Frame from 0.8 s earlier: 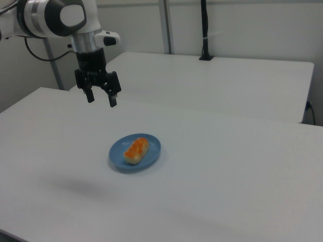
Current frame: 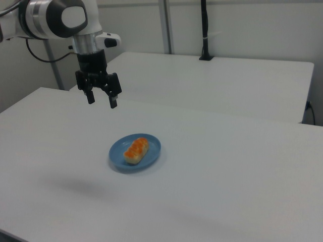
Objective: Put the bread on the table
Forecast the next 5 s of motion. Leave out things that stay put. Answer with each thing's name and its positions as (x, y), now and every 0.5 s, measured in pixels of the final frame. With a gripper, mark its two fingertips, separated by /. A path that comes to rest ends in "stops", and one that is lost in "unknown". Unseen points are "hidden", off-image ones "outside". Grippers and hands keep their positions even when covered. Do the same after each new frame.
orange-topped bread roll: (136, 150) (136, 150) (136, 150) (136, 150) (138, 147) (127, 136) (98, 116) (77, 122) (77, 130) (80, 137) (83, 145)
gripper: (114, 107)/(93, 103) (122, 109)/(101, 105) (145, 135)/(125, 131) (149, 153)/(130, 150) (146, 154)/(133, 152) (136, 136)/(130, 135) (97, 117)/(90, 115) (76, 124)/(70, 122) (83, 146)/(76, 143) (84, 133)/(68, 129) (93, 104)/(75, 100)

